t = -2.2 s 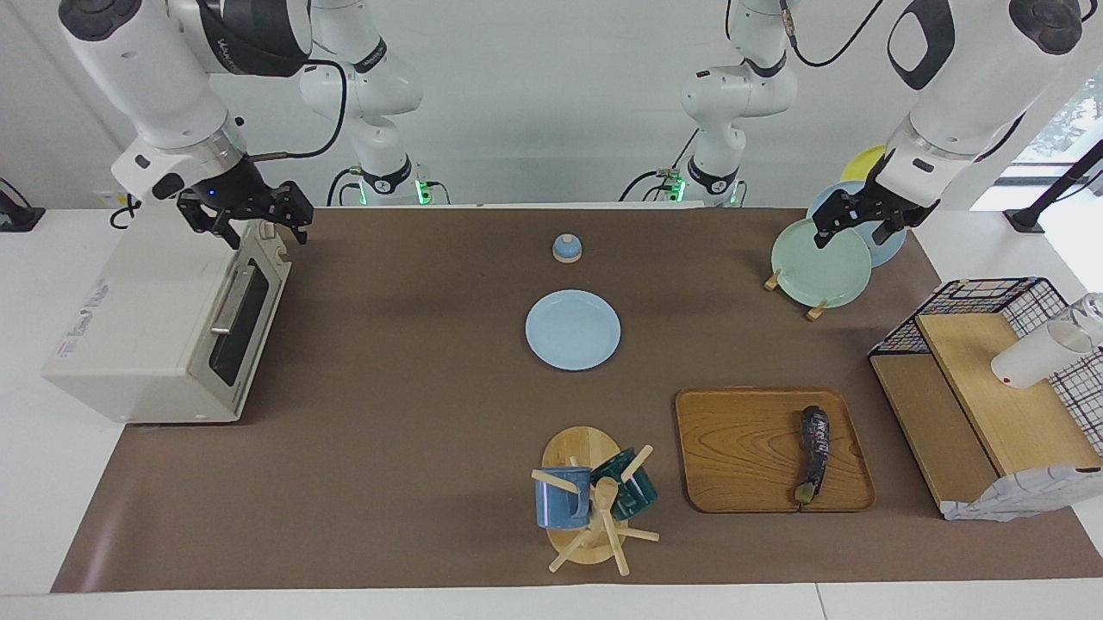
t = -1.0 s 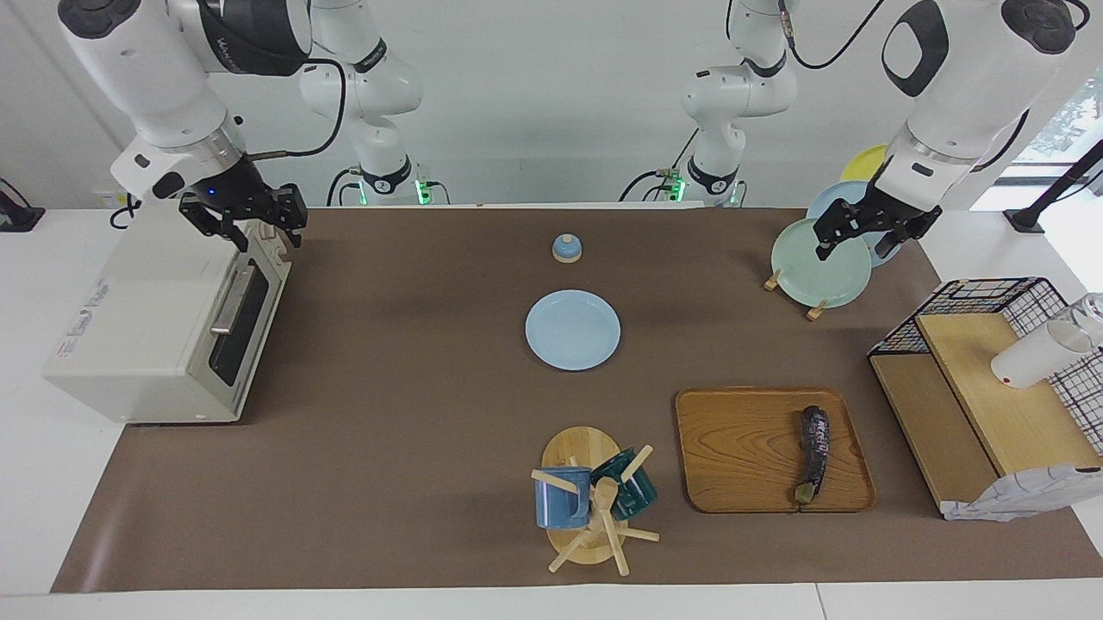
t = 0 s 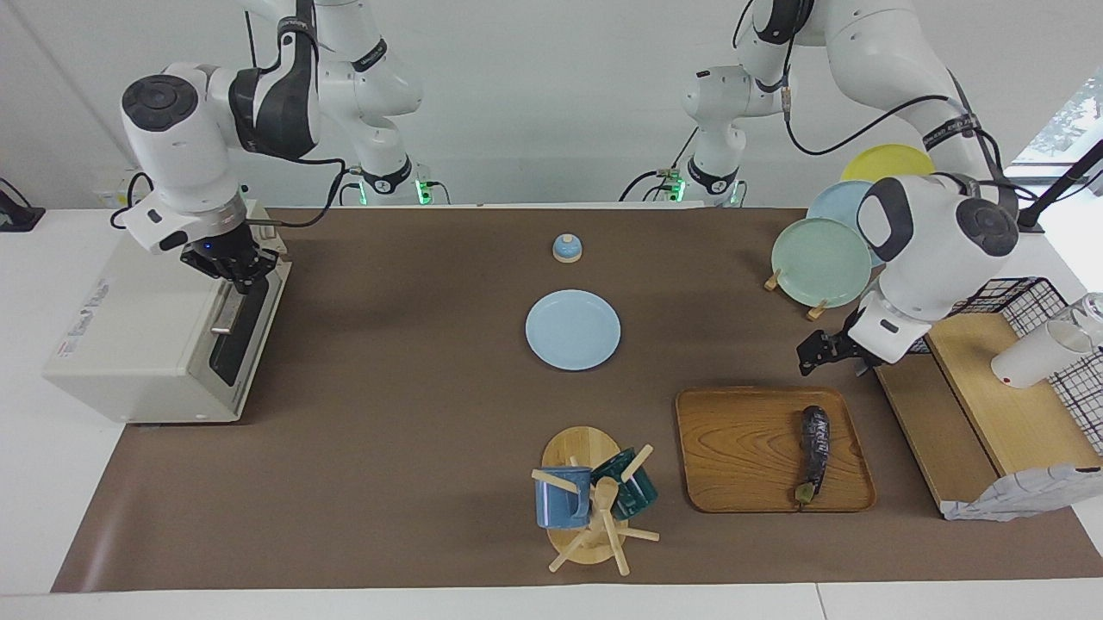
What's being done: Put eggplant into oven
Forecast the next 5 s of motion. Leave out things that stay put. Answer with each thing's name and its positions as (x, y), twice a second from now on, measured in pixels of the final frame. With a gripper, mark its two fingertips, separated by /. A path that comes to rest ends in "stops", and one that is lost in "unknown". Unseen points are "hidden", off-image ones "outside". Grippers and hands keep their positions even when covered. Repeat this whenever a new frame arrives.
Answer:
dark purple eggplant: (813, 453) (813, 453) (813, 453) (813, 453) (812, 453) (804, 435) (776, 384) (655, 343) (598, 332) (585, 331) (583, 332)
oven door with glass window: (245, 324) (245, 324) (249, 324) (265, 328) (287, 338) (297, 347) stops
robot's left gripper: (808, 372)/(859, 371) (799, 415)/(849, 419) (792, 420)/(841, 427) (792, 423)/(843, 433) (794, 427)/(836, 437) (805, 431)/(828, 435) (765, 352)/(786, 353) (636, 320)/(657, 319) (580, 314)/(600, 314) (574, 316)/(593, 317) (578, 310)/(622, 312)
robot's right gripper: (243, 290)/(243, 290) (234, 295)/(235, 295) (239, 298)/(240, 298) (288, 310)/(288, 310) (335, 339)/(335, 339) (348, 353)/(349, 353) (350, 355)/(350, 355) (345, 342)/(345, 342) (313, 296)/(333, 298) (308, 294)/(336, 296) (311, 294)/(348, 297)

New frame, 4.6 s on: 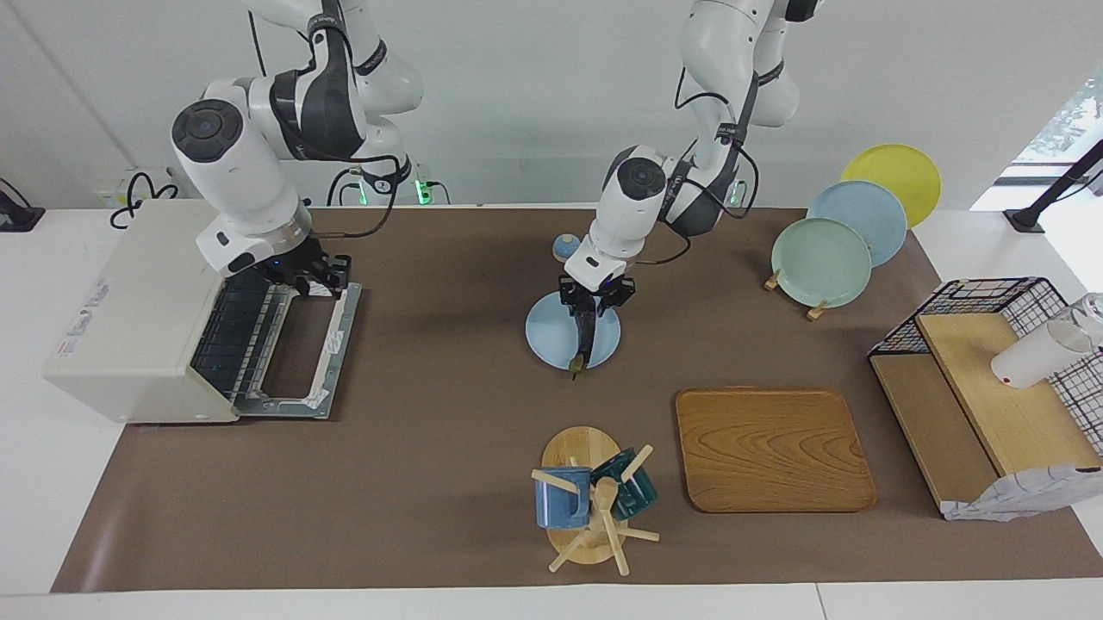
dark purple eggplant: (584, 331) (583, 332) (582, 332) (582, 332) (582, 332) (582, 332) (583, 332) (584, 331) (559, 321) (534, 311) (468, 303)
light blue plate: (572, 329) (572, 329) (572, 329) (572, 329) (572, 329) (572, 329) (573, 328) (574, 327) (548, 317) (523, 307) (458, 297)
robot's left gripper: (572, 316)/(596, 317) (589, 310)/(634, 312) (725, 309)/(776, 314) (789, 268)/(847, 269) (801, 241)/(860, 241) (811, 249)/(869, 247) (800, 250)/(857, 251) (799, 251)/(856, 251) (801, 251)/(857, 251) (807, 252)/(863, 251) (815, 252)/(870, 250)
robot's right gripper: (307, 293)/(336, 296) (329, 298)/(366, 300) (529, 284)/(566, 286) (609, 319)/(642, 319) (605, 322)/(631, 321) (603, 319)/(625, 318) (602, 319)/(622, 318) (607, 314)/(623, 313) (607, 311)/(608, 311) (574, 306)/(576, 305) (519, 288)/(520, 288)

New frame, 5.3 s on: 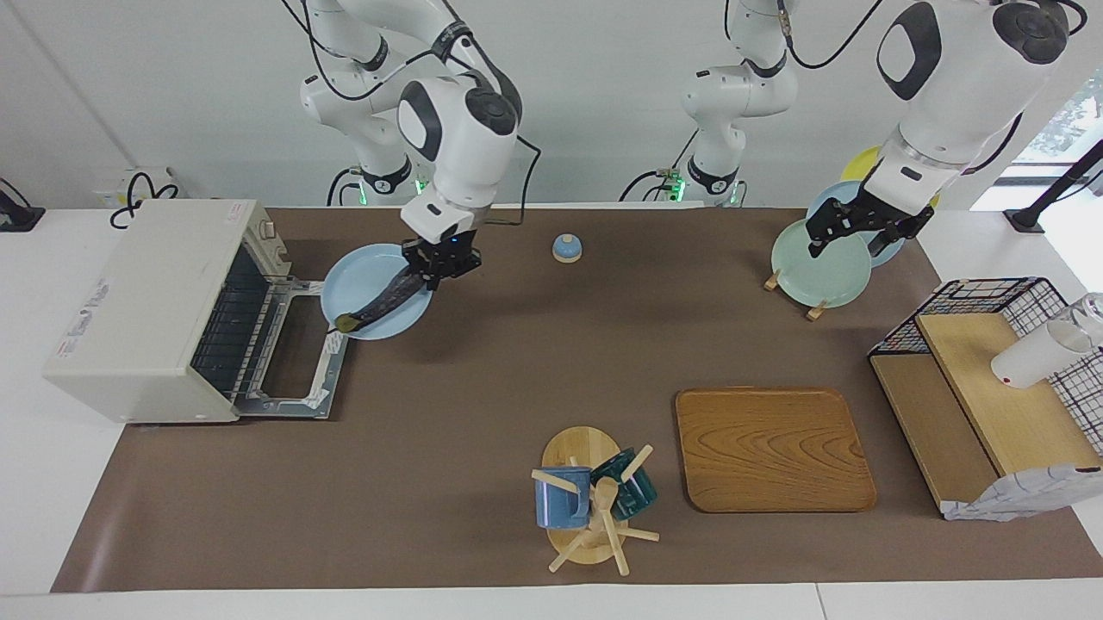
dark purple eggplant: (383, 300) (265, 331) (243, 332) (238, 331) (242, 334) (246, 332) (246, 332) (246, 332) (246, 332) (232, 329) (205, 329)
light blue plate: (376, 291) (266, 321) (245, 326) (240, 327) (247, 333) (248, 334) (248, 334) (248, 334) (248, 334) (230, 329) (205, 330)
oven door with glass window: (300, 350) (300, 350) (300, 350) (300, 350) (300, 350) (300, 350) (300, 350) (300, 350) (300, 350) (282, 335) (257, 325)
robot's right gripper: (433, 288)/(434, 288) (319, 317)/(320, 317) (287, 322)/(289, 322) (291, 322)/(293, 322) (302, 319)/(319, 319) (354, 335)/(354, 335) (362, 345)/(363, 345) (357, 350)/(357, 350) (349, 351)/(349, 351) (323, 340)/(323, 340) (268, 315)/(268, 315)

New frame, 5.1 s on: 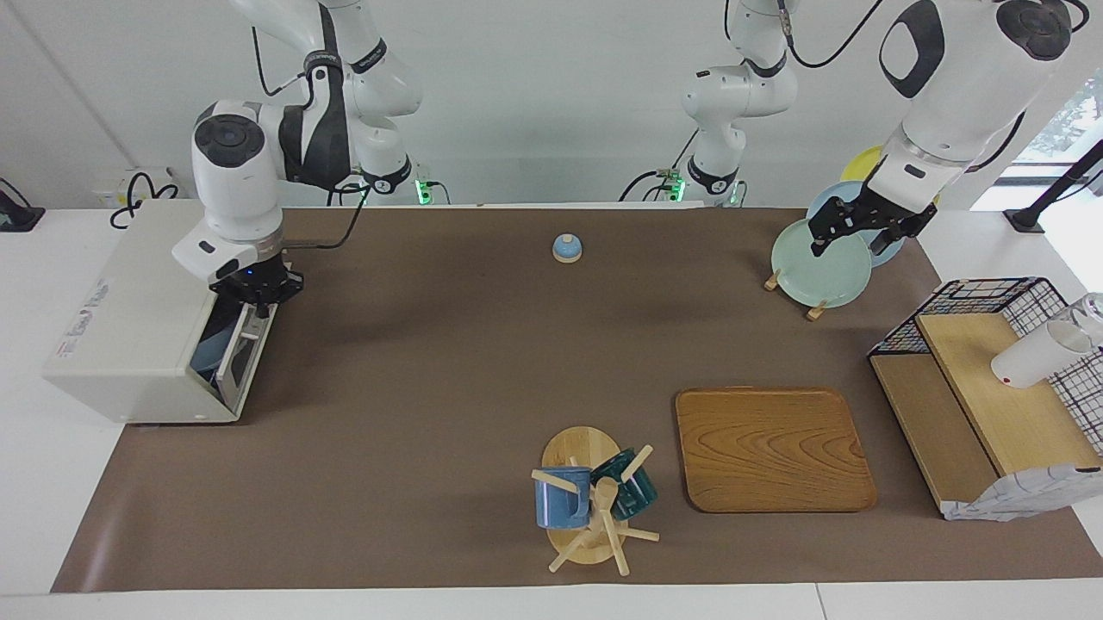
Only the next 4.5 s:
robot's right gripper: (260, 313)/(261, 313) (241, 286)/(241, 286) (239, 263)/(271, 260) (224, 254)/(286, 250) (219, 253)/(281, 250) (214, 257)/(276, 255) stops

